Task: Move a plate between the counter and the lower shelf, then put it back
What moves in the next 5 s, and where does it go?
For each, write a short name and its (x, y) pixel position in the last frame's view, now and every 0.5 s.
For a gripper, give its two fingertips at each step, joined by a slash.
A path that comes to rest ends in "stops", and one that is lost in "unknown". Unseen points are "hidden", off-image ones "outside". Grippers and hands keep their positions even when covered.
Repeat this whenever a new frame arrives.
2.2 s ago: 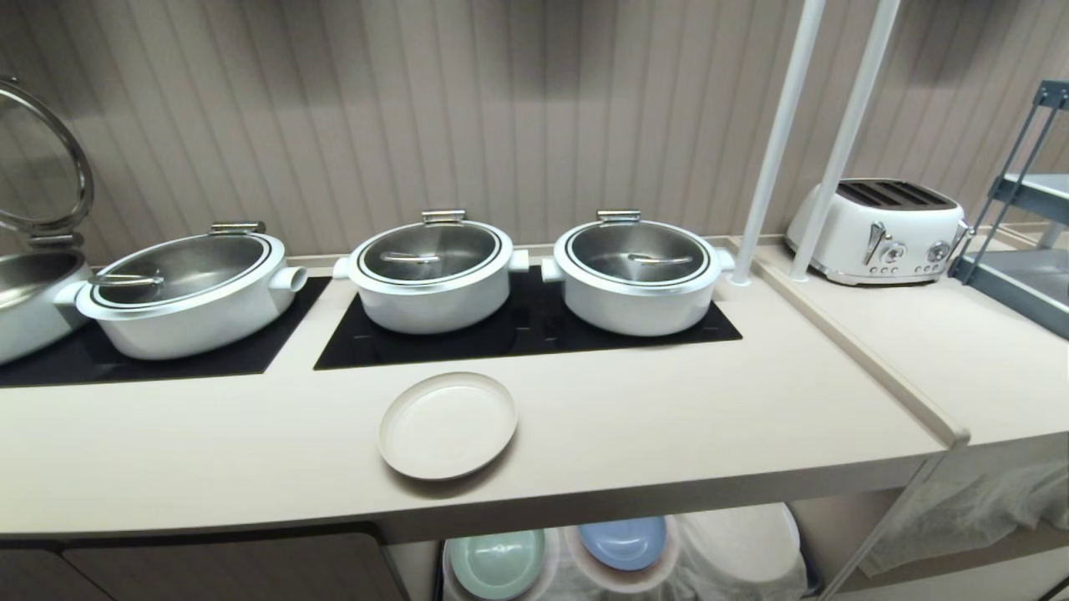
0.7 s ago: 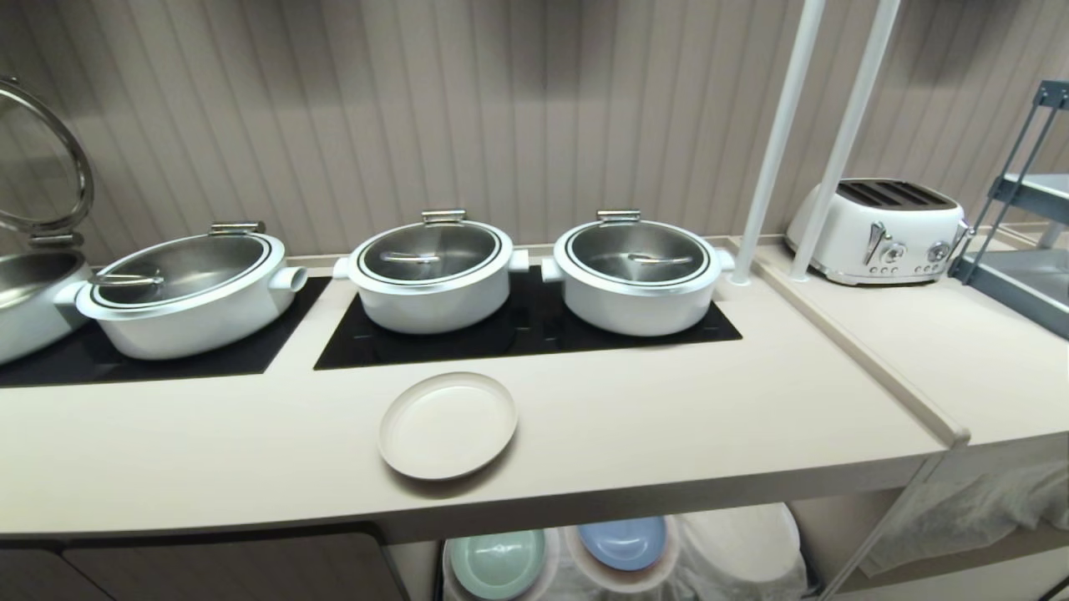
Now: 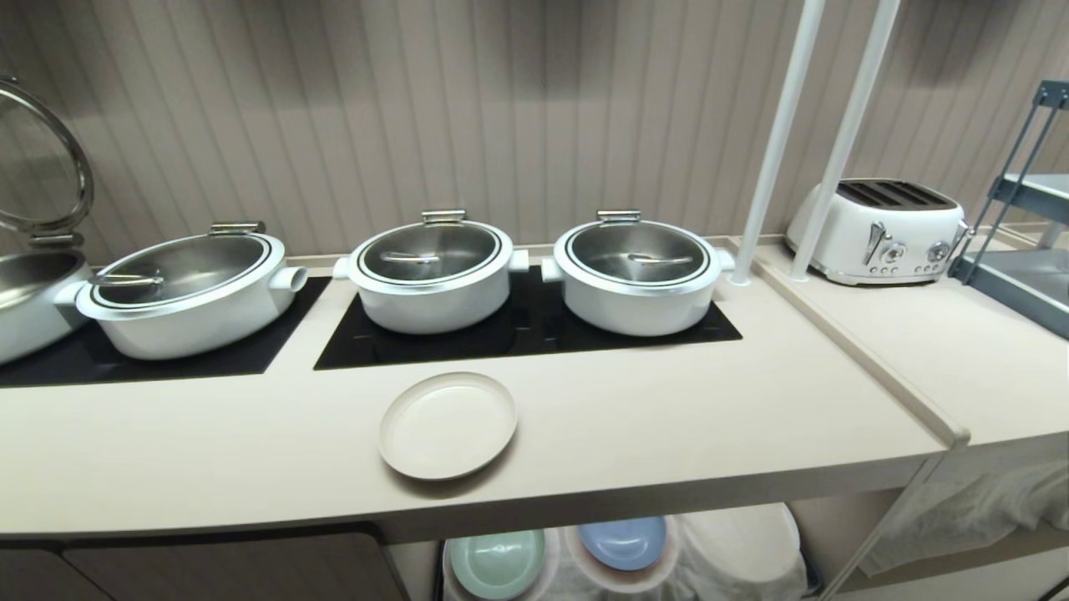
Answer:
cream plate: (448, 426) (447, 426) (438, 429) (391, 430) (371, 431) stops
robot's left gripper: outside outside outside outside outside outside outside outside outside outside (98, 358)/(102, 356)

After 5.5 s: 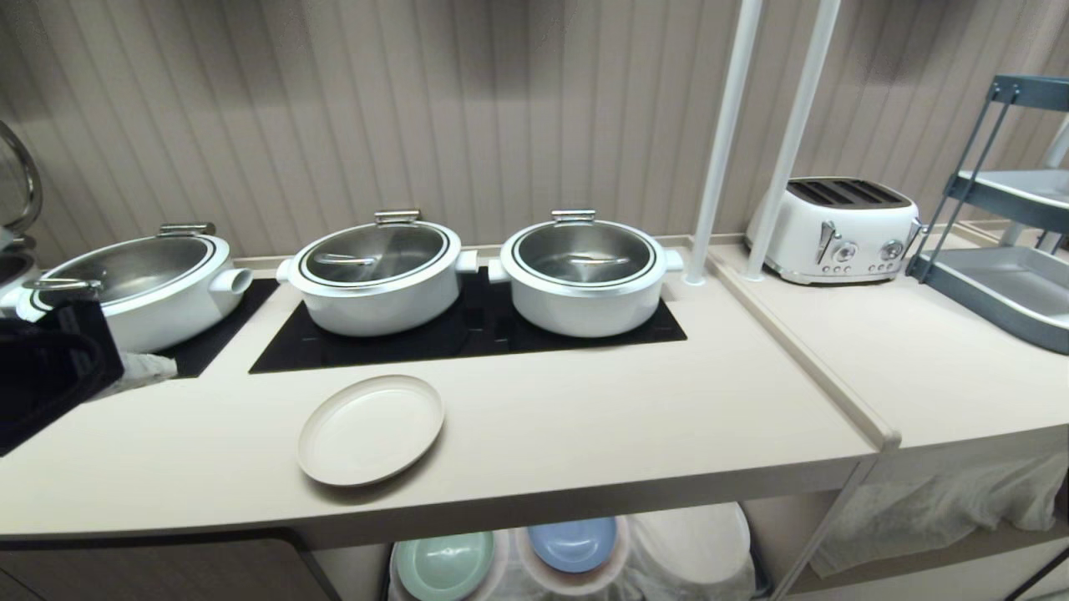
robot's left gripper: (170, 373)/(173, 372) (205, 388)/(208, 387) (216, 383)/(219, 381) (219, 384)/(221, 382) (233, 419)/(236, 417) (248, 446)/(251, 444) (255, 464)/(279, 449) (247, 463)/(307, 427) (231, 460)/(305, 429) (260, 456)/(331, 426) (279, 459)/(350, 431)

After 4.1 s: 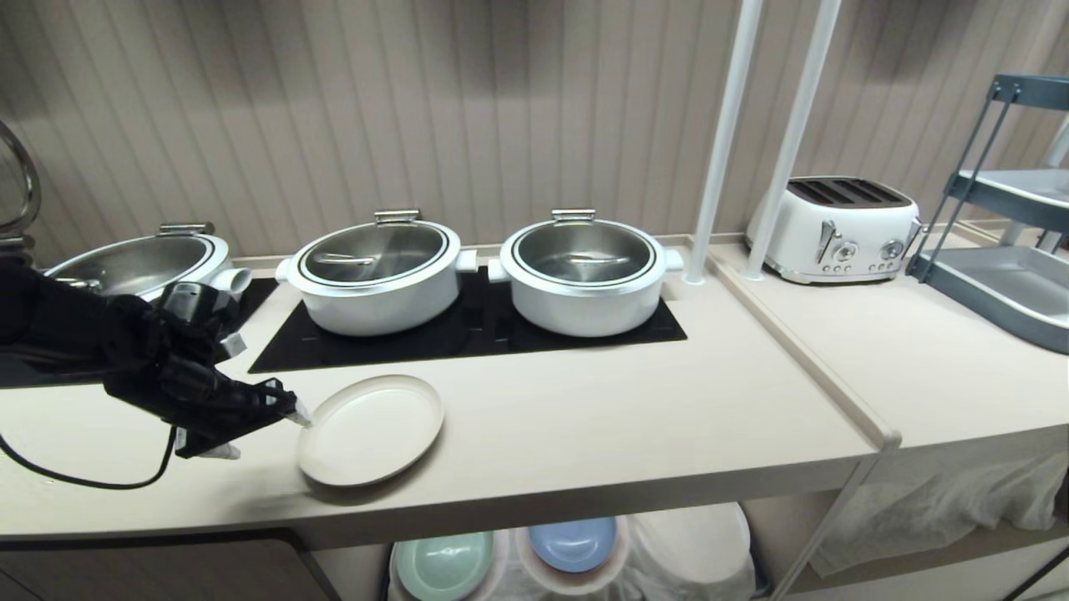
cream plate: (371, 431) (371, 431) (371, 431) (371, 431) (373, 430) (378, 428) (372, 436) (355, 451) (328, 474) (315, 526) (331, 568)
robot's left gripper: (238, 456)/(310, 425) (268, 455)/(338, 426) (281, 456)/(352, 428) (282, 457)/(353, 430) (298, 452)/(334, 438) (311, 444)/(313, 443) (301, 450)/(304, 449) (278, 466)/(281, 465) (241, 496)/(244, 494) (214, 558)/(217, 556) outside

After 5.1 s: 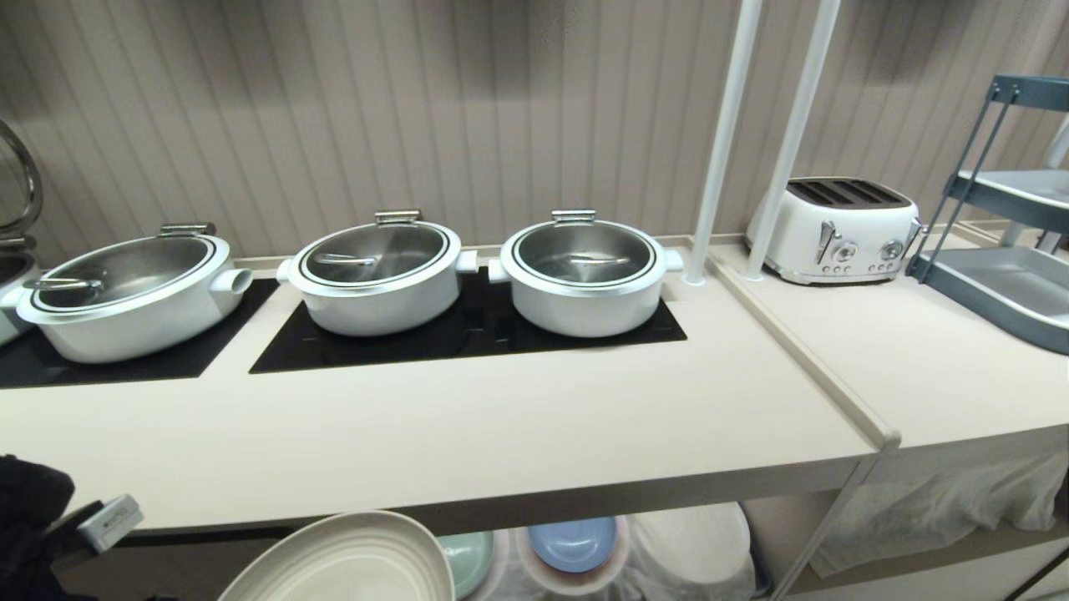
cream plate: (337, 578) (348, 590) (352, 597) stops

